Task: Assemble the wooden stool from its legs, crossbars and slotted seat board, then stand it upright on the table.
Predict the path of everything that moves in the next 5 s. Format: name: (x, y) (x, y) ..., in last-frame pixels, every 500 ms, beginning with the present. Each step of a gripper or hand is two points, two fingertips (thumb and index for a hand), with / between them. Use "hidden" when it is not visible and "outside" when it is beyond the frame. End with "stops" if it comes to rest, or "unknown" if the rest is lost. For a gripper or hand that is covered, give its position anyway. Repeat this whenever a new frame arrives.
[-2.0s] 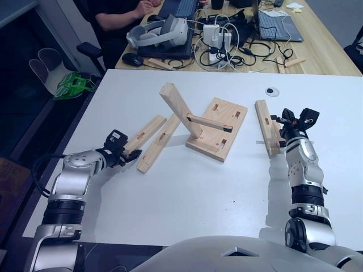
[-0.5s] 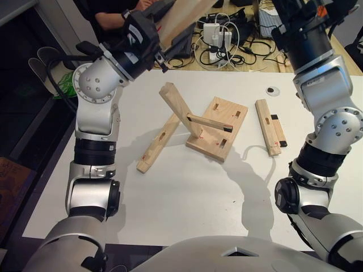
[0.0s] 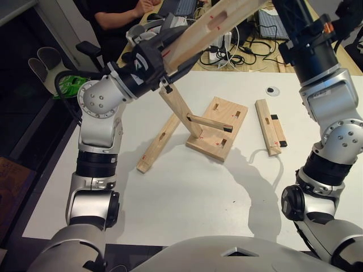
slotted wooden seat board: (217, 129) (217, 129) (217, 129) (217, 129) (214, 130) (203, 134) (202, 134) (203, 134) (204, 134) (202, 134) (199, 135)
wooden stool leg: (218, 20) (226, 29) (232, 25) (245, 48) (256, 74) (255, 86) (250, 112) (253, 125) (255, 117) (250, 114) (244, 112)
wooden stool leg: (181, 110) (181, 110) (181, 110) (181, 110) (179, 115) (171, 131) (176, 131) (176, 131) (182, 133) (185, 135) (187, 136)
black-tipped wooden crossbar: (210, 123) (210, 123) (210, 123) (210, 123) (208, 125) (204, 134) (207, 135) (208, 134) (213, 131) (214, 130) (214, 129)
left gripper: (188, 26)/(204, 50) (200, 32)/(212, 58) (201, 19)/(218, 50) (194, 38)/(213, 59) (188, 67)/(206, 79) (185, 92)/(199, 104) (162, 77)/(183, 76) (138, 82)/(158, 77) (141, 80)/(161, 76) stops
right gripper: (269, 0)/(286, 0) (275, 0)/(292, 0) (278, 0)/(294, 0) (279, 24)/(292, 25) (280, 50)/(288, 52) (277, 63)/(285, 65) (267, 90)/(276, 92) (270, 104)/(278, 105) (266, 95)/(275, 96) (257, 93)/(267, 94) (248, 93)/(259, 93)

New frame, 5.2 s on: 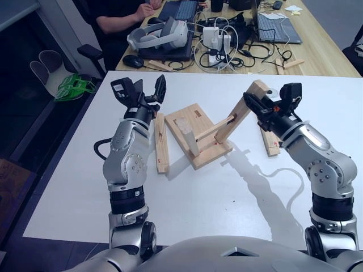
slotted wooden seat board: (198, 135) (197, 136) (195, 137) (196, 134) (199, 129) (199, 127) (196, 126) (194, 128) (200, 137) (201, 139) (207, 144)
wooden stool leg: (242, 112) (236, 112) (232, 112) (239, 111) (242, 104) (240, 99) (235, 100) (232, 100) (238, 96) (241, 96) (229, 90)
wooden stool leg: (188, 137) (188, 138) (186, 139) (194, 127) (200, 125) (201, 128) (194, 127) (191, 127) (221, 135) (236, 137) (253, 123)
wooden stool leg marked 3: (161, 143) (162, 143) (163, 142) (163, 143) (163, 143) (163, 143) (163, 143) (162, 144) (154, 149) (151, 152) (150, 153)
black-tipped wooden crossbar: (214, 128) (213, 128) (210, 128) (216, 124) (221, 119) (221, 116) (215, 117) (210, 118) (228, 117) (237, 116) (239, 108)
left gripper: (142, 79)/(163, 74) (145, 79)/(166, 74) (145, 79)/(167, 75) (144, 80)/(164, 76) (143, 82)/(164, 77) (143, 82)/(164, 76) (145, 81)/(166, 77) (155, 72)/(177, 70) (181, 41)/(204, 40) (146, 29)/(167, 21) (133, 36)/(154, 27)
right gripper: (244, 93)/(255, 93) (236, 94)/(249, 92) (231, 94)/(245, 92) (234, 105)/(248, 102) (240, 100)/(258, 94) (230, 102)/(244, 96) (216, 104)/(224, 100) (218, 69)/(223, 68) (228, 20)/(237, 20) (207, 62)/(211, 59) (205, 104)/(206, 99)
human hand on the left: (151, 6)/(155, 11) (151, 7)/(155, 13) outside outside (95, 66)/(95, 74) (95, 67)/(95, 75) (96, 67)/(96, 76) (96, 67)/(96, 75) (96, 67)/(96, 75) (96, 66)/(97, 75) outside

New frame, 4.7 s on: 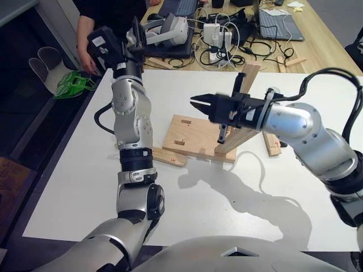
slotted wooden seat board: (201, 138) (210, 147) (217, 138) (217, 138) (215, 137) (207, 133) (202, 132) stops
wooden stool leg: (241, 96) (221, 87) (225, 79) (225, 79) (219, 79) (196, 77) (186, 77) stops
wooden stool leg: (238, 137) (263, 114) (268, 101) (268, 101) (263, 99) (243, 86) (234, 82) stops
black-tipped wooden crossbar: (238, 116) (240, 103) (244, 95) (244, 95) (239, 95) (219, 87) (210, 85) stops
left gripper: (116, 28)/(136, 16) (143, 41)/(166, 34) (149, 45)/(173, 37) (153, 54)/(177, 46) (151, 57)/(174, 51) (155, 56)/(179, 50) (154, 59)/(178, 53) (146, 64)/(169, 57) (143, 63)/(167, 56) (144, 63)/(168, 57) (146, 58)/(170, 52)
right gripper: (190, 103)/(190, 98) (216, 105)/(217, 100) (218, 107)/(220, 103) (235, 120)/(237, 117) (279, 108)/(283, 107) (254, 84)/(259, 81) (272, 100)/(281, 99) (301, 144)/(311, 143) (282, 146)/(287, 144) (287, 146)/(292, 143) (286, 149)/(290, 146)
human hand on the left: (96, 66)/(97, 74) outside (153, 11)/(158, 8) (151, 8)/(158, 6) (148, 6)/(155, 3) (149, 3)/(153, 6) (148, 2)/(152, 7) (146, 3)/(149, 8) outside (140, 0)/(143, 0) (141, 1)/(145, 0)

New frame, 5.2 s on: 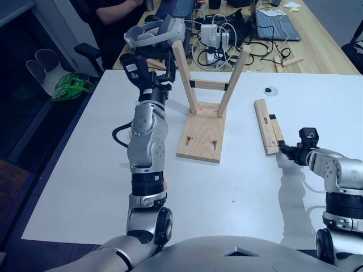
black-tipped wooden crossbar: (277, 130) (275, 125) (277, 125) (278, 124) (281, 110) (296, 55) (256, 52) (216, 50) (215, 62) (214, 73) (208, 76)
left gripper: (147, 56)/(171, 49) (147, 56)/(171, 49) (148, 55)/(172, 49) (149, 55)/(172, 48) (142, 59)/(167, 53) (166, 55)/(187, 39) (184, 46)/(202, 35) (202, 37)/(218, 32) (200, 38)/(213, 36) (199, 39)/(210, 39) (194, 44)/(203, 44)
right gripper: (280, 148)/(284, 144) (273, 143)/(280, 139) (275, 139)/(281, 136) (276, 135)/(283, 133) (276, 126)/(285, 123) (294, 78)/(305, 74) (260, 80)/(271, 73) (226, 83)/(237, 72) (224, 91)/(235, 80) (224, 97)/(233, 86) (226, 99)/(236, 89)
human hand on the left: (142, 2)/(146, 0) (142, 2)/(146, 0) (144, 1)/(151, 1) (147, 1)/(155, 2) (147, 1)/(154, 3) (147, 1)/(154, 3) (149, 1)/(155, 4) stops

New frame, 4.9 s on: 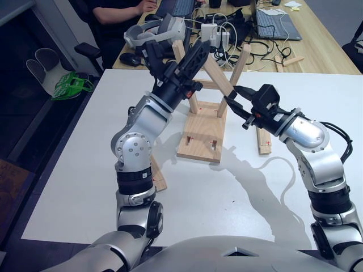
wooden stool leg marked 3: (148, 156) (148, 156) (148, 156) (149, 157) (150, 160) (152, 162) (153, 163) (153, 163) (153, 163) (153, 163) (155, 158)
black-tipped wooden crossbar: (214, 73) (182, 90) (150, 107) (135, 118) (145, 118) (155, 117) (149, 123) (149, 136) (151, 138) (152, 140) (154, 137)
left gripper: (200, 40)/(210, 40) (169, 60)/(178, 61) (139, 80)/(145, 81) (125, 93)/(130, 94) (136, 93)/(141, 94) (146, 93)/(152, 95) (148, 101)/(153, 104) (150, 113)/(154, 116) (152, 116)/(156, 119) (153, 118)/(157, 121) (155, 116)/(159, 118)
right gripper: (224, 97)/(234, 86) (233, 109)/(248, 98) (241, 120)/(262, 110) (246, 127)/(269, 117) (243, 124)/(266, 117) (240, 122)/(263, 117) (246, 122)/(267, 117) stops
human hand on the left: (150, 2)/(157, 5) (150, 1)/(157, 4) (150, 1)/(157, 3) (150, 1)/(157, 3) (150, 1)/(157, 3) (150, 1)/(157, 3) (150, 1)/(157, 3) (150, 1)/(157, 3) (149, 1)/(156, 3) (149, 1)/(155, 3) (140, 1)/(144, 5)

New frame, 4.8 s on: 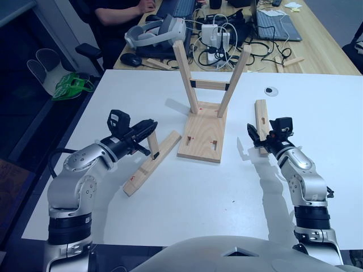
wooden stool leg marked 3: (153, 163) (158, 152) (164, 142) (168, 128) (172, 126) (172, 125) (170, 125) (168, 124) stops
black-tipped wooden crossbar: (153, 141) (157, 131) (161, 121) (163, 110) hidden hidden hidden hidden hidden hidden hidden
left gripper: (154, 120)/(158, 122) (157, 110)/(161, 112) (159, 101)/(164, 102) (162, 90)/(167, 90) (166, 90)/(171, 90) (165, 88)/(170, 88) (163, 87)/(168, 87) (158, 88)/(163, 88) (153, 65)/(164, 63) (147, 27)/(169, 22) (145, 56)/(167, 53)
right gripper: (248, 124)/(269, 120) (248, 120)/(269, 117) (247, 117)/(269, 113) (251, 116)/(273, 114) (254, 117)/(276, 116) (254, 116)/(275, 115) stops
human hand on the left: (149, 1)/(155, 4) (125, 2)/(128, 7) (102, 4)/(101, 9) outside outside outside outside outside outside outside outside

